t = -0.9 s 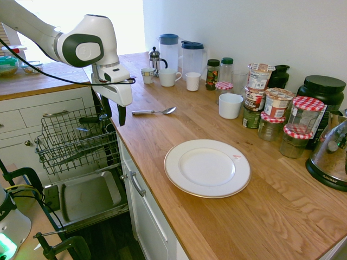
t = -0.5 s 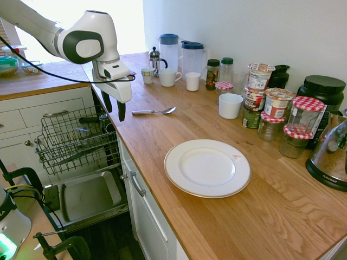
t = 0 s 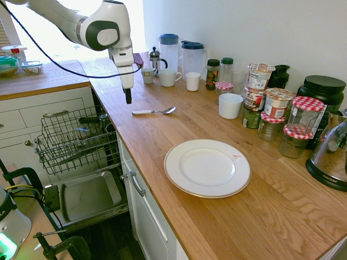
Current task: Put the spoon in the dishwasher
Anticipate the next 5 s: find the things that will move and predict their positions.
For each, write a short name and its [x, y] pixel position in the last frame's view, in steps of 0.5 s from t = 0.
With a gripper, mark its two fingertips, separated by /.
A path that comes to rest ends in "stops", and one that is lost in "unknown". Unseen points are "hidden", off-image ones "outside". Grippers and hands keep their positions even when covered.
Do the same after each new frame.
metal spoon: [154, 112] [154, 112] [154, 112] [154, 112] [154, 112] [154, 112] [154, 112] [150, 107] [95, 88] [75, 104] [76, 124]
gripper: [129, 103]/[126, 93] [142, 109]/[143, 100] [151, 111]/[152, 103] [156, 114]/[156, 106] [156, 116]/[156, 108] [156, 115]/[156, 110] [156, 114]/[156, 112] [151, 106]/[151, 106] [99, 88]/[99, 88] [77, 104]/[77, 104] [80, 124]/[80, 124]

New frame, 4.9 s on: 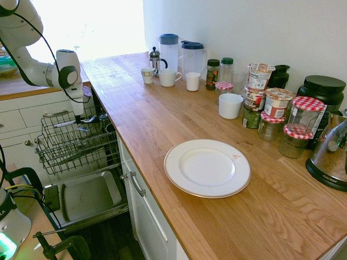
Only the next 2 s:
metal spoon: [75, 122] [79, 135] [81, 142] [81, 143] [81, 145]
gripper: [79, 122]/[79, 122] [82, 135]/[82, 135] [83, 142]/[83, 141] [84, 142]/[84, 141] [84, 138]/[83, 133]

